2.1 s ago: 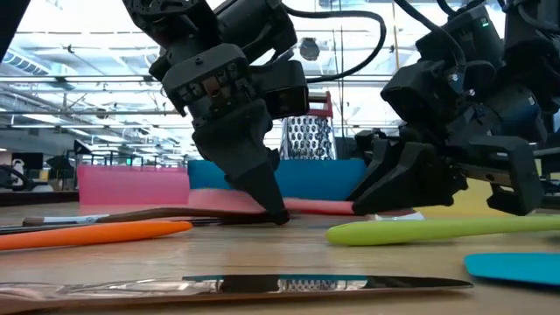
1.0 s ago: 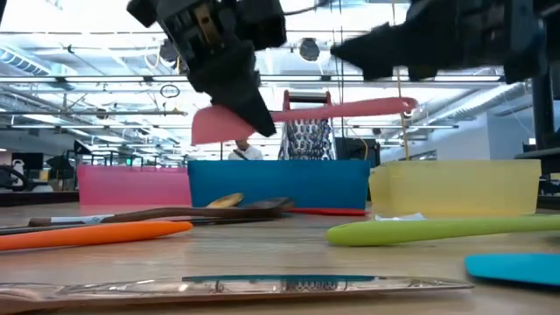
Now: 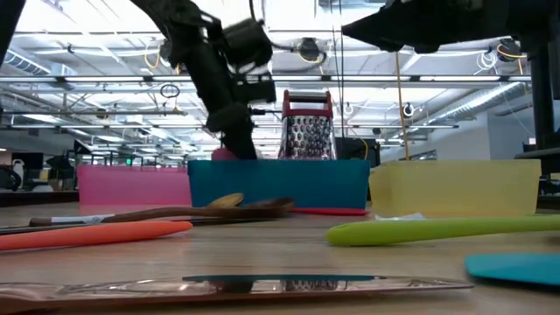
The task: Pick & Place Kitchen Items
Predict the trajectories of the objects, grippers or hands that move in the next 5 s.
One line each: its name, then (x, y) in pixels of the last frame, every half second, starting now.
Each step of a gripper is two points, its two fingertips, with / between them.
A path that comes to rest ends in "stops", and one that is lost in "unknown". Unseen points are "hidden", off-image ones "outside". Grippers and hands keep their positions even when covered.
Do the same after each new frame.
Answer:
green silicone spatula: hidden hidden hidden hidden hidden hidden hidden hidden (549, 218) (540, 207) (518, 194)
robot's left gripper: (257, 169)/(257, 170) (258, 180)/(258, 182) (260, 179)/(260, 181) (264, 174)/(263, 177) (277, 141)/(278, 142) (284, 132)/(285, 132) (284, 131)/(286, 132) (284, 131)/(286, 131) (290, 128)/(292, 127) (323, 75)/(322, 65) (328, 71)/(324, 50)
robot's right gripper: (348, 40)/(340, 42) (352, 58)/(344, 60) (370, 92)/(358, 97) (429, 151)/(404, 159) (497, 195)/(462, 196) (555, 229)/(511, 225) (552, 259)/(514, 251) (551, 273)/(529, 266) (531, 255)/(519, 252) (504, 227)/(493, 225) (465, 201)/(456, 199)

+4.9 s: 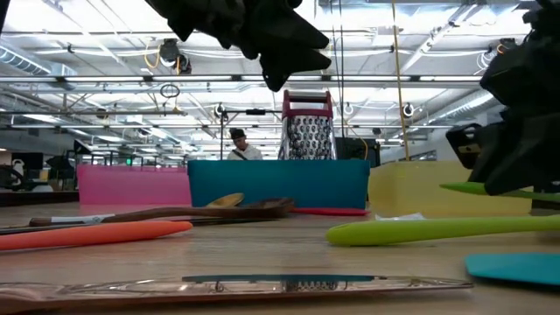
green silicone spatula: (525, 195) (490, 192) (440, 162) (425, 151) (410, 141) (409, 133) (410, 127) (393, 113) (344, 111) (281, 121) (274, 159)
robot's left gripper: (327, 63)/(323, 44) (332, 138)/(335, 118) (350, 125)/(352, 99) (349, 130)/(352, 106) (349, 129)/(351, 106) (348, 127)/(349, 118) (349, 121)/(349, 117) (336, 125)/(336, 122) (289, 86)/(289, 83) (236, 117)/(237, 115) (230, 149)/(231, 147)
robot's right gripper: (472, 202)/(463, 201) (426, 199)/(418, 196) (379, 163)/(374, 161) (367, 148)/(362, 146) (353, 137)/(349, 134) (351, 137)/(347, 134) (350, 122)/(342, 117) (355, 41)/(346, 41) (360, 23)/(352, 24) (360, 30)/(352, 30) (360, 30)/(352, 30)

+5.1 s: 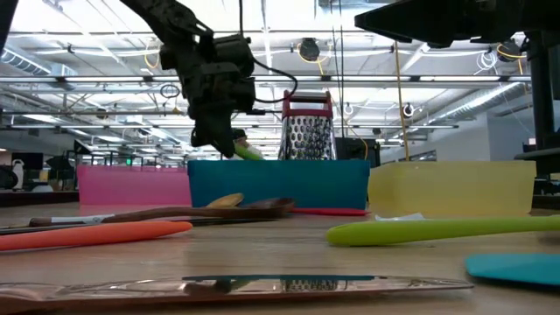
robot's left gripper: (231, 156)/(232, 154) (237, 176)/(237, 174) (237, 181)/(236, 180) (243, 178)/(242, 179) (238, 200)/(237, 201) (237, 201)/(235, 202) (243, 181)/(240, 184) (246, 139)/(244, 138) (216, 150)/(212, 149) (194, 140)/(190, 139) (207, 105)/(203, 96)
robot's right gripper: (361, 31)/(352, 31) (361, 33)/(352, 34) (361, 34)/(353, 34) (361, 34)/(353, 34) (362, 38)/(353, 39) (363, 41)/(353, 42) (364, 62)/(355, 65) (362, 83)/(354, 86) stops

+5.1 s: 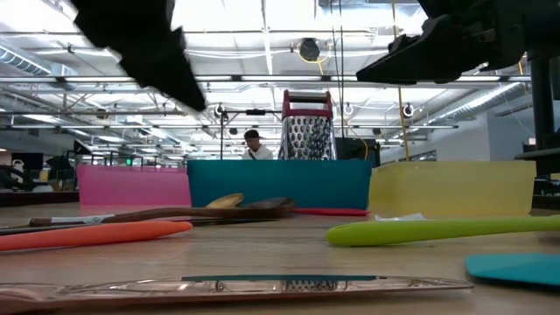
orange silicone spatula: (70, 236) (70, 236) (70, 236) (71, 236) (79, 233) (96, 222) (109, 217) (122, 215) (175, 207) (191, 204) (197, 199)
dark wooden spoon: (170, 213) (170, 213) (170, 213) (170, 213) (171, 212) (179, 212) (186, 212) (193, 211) (208, 209) stops
thin black utensil: (127, 225) (127, 225) (127, 225) (127, 225) (130, 225) (141, 225) (140, 225) (139, 225) stops
robot's left gripper: (206, 115)/(204, 109) (177, 176)/(177, 169) (133, 231)/(129, 235) (128, 272)/(128, 285) (148, 257)/(148, 261) (194, 231)/(194, 237) (204, 230)/(202, 236) (231, 220)/(231, 225) (282, 199)/(284, 203) (284, 195)/(286, 199) (288, 192)/(290, 196)
robot's right gripper: (363, 84)/(354, 86) (343, 85)/(336, 83) (333, 68)/(327, 66) (339, 49)/(327, 50) (345, 59)/(328, 62) (350, 150)/(317, 143) (292, 175)/(269, 152) (317, 220)/(290, 200) (294, 204)/(288, 209) (290, 201)/(287, 205) (306, 193)/(306, 197)

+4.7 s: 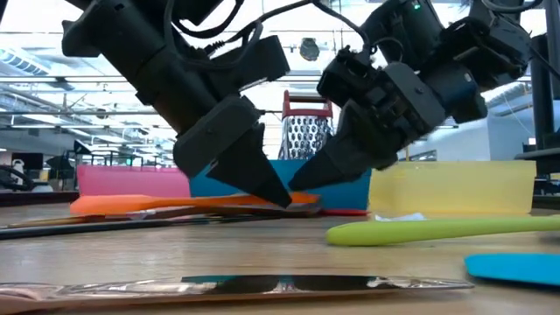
orange silicone spatula: (193, 203) (200, 196) (207, 190) (212, 189) (215, 189) (217, 189) (220, 192) (223, 196) (225, 199) (224, 200) (210, 182)
thin black utensil: (135, 225) (135, 225) (135, 225) (135, 225) (135, 225) (135, 225) (135, 225) (135, 225) (139, 225) (150, 225) (155, 225)
robot's left gripper: (287, 193)/(289, 197) (296, 182)/(299, 185) (307, 170)/(310, 174) (302, 176)/(304, 179) (302, 175)/(305, 179) (306, 168)/(309, 172) (307, 167)/(310, 171) (310, 192)/(312, 194) (306, 206)/(308, 206) (303, 210)/(304, 210) (295, 195)/(296, 194)
robot's right gripper: (289, 189)/(286, 194) (311, 195)/(312, 203) (306, 187)/(307, 198) (311, 189)/(310, 197) (302, 180)/(302, 188) (305, 183)/(304, 185) (306, 184)/(305, 186) (311, 192)/(311, 193) (315, 196)/(314, 198) (312, 194)/(312, 196) (305, 166)/(302, 172)

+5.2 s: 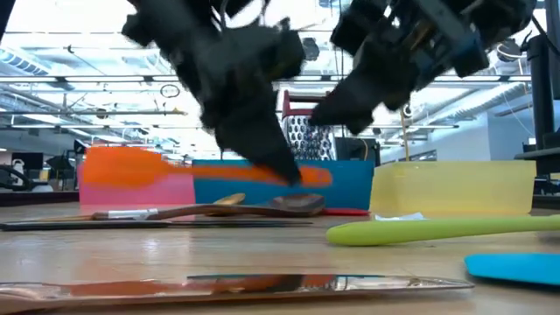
orange silicone spatula: (201, 171) (241, 119) (271, 96) (280, 139) (283, 163) hidden hidden hidden hidden hidden hidden
robot's left gripper: (293, 170)/(294, 169) (306, 83)/(308, 81) (326, 64)/(328, 63) (326, 135)/(327, 136) (323, 169)/(325, 170) (322, 171)/(325, 173) (322, 169)/(326, 171) (323, 169)/(327, 170) (326, 133)/(330, 133) (327, 121)/(331, 121) (333, 116)/(337, 116)
robot's right gripper: (311, 116)/(305, 126) (351, 58)/(346, 68) (358, 56)/(355, 64) (364, 73)/(360, 80) (362, 69)/(358, 76) (360, 65)/(356, 73) (360, 65)/(356, 73) (362, 63)/(358, 71) (383, 48)/(376, 60) (424, 17)/(410, 38) (487, 36)/(463, 63)

